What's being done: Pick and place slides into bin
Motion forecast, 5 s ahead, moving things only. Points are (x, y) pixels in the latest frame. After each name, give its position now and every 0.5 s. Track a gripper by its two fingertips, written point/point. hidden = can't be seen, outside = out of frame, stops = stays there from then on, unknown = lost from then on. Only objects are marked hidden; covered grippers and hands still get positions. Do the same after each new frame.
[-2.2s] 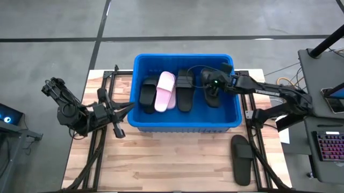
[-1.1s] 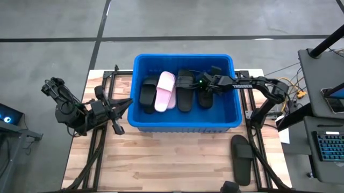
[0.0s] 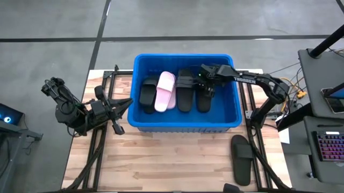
black slide sandal: (241, 160) (241, 160) (241, 160) (241, 160) (241, 160) (240, 161) (229, 159) (217, 127) (217, 92) (212, 89) (207, 87)
left gripper: (133, 100)/(132, 99) (133, 101)/(132, 99) (135, 103)/(134, 101) (141, 109)/(140, 108) (141, 109)/(140, 108) (141, 109)/(140, 108) (141, 109)/(140, 108) (141, 109)/(140, 108) (141, 108)/(140, 107) (139, 105)/(138, 104) (138, 102)/(137, 101)
right gripper: (198, 90)/(196, 83) (207, 97)/(204, 91) (228, 139)/(226, 133) (242, 163)/(241, 155) (242, 164)/(242, 155) (240, 159)/(241, 153) (230, 151)/(231, 148) (219, 121)/(220, 118) (217, 89)/(217, 86) (208, 87)/(209, 84) (200, 84)/(200, 81)

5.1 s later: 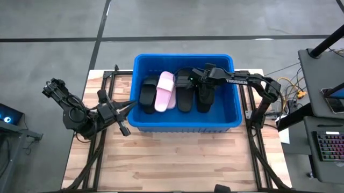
left gripper: (138, 102)/(137, 100) (137, 101)/(136, 99) (137, 101)/(136, 99) (137, 101)/(136, 99) (137, 101)/(136, 99) (137, 101)/(135, 99) (137, 101)/(136, 99) (141, 105)/(140, 104) (139, 100)/(139, 99) (130, 99)/(130, 98) (128, 106)/(128, 104)
right gripper: (198, 84)/(198, 81) (199, 85)/(196, 79) (200, 88)/(197, 83) (199, 101)/(197, 97) (207, 103)/(207, 101) (225, 95)/(225, 93) (232, 97)/(232, 95) (228, 101)/(228, 100) (227, 101)/(227, 99) (227, 99)/(227, 97) (225, 101)/(225, 99)

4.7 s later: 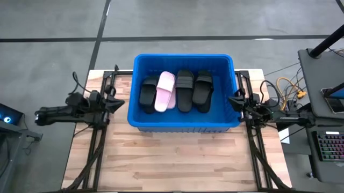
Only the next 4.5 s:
left gripper: (125, 102)/(125, 101) (130, 108)/(130, 106) stops
right gripper: (227, 99)/(227, 97) (224, 102)/(224, 101) (223, 105)/(223, 103) (223, 104)/(223, 102) (226, 101)/(226, 99) (228, 99)/(228, 98) stops

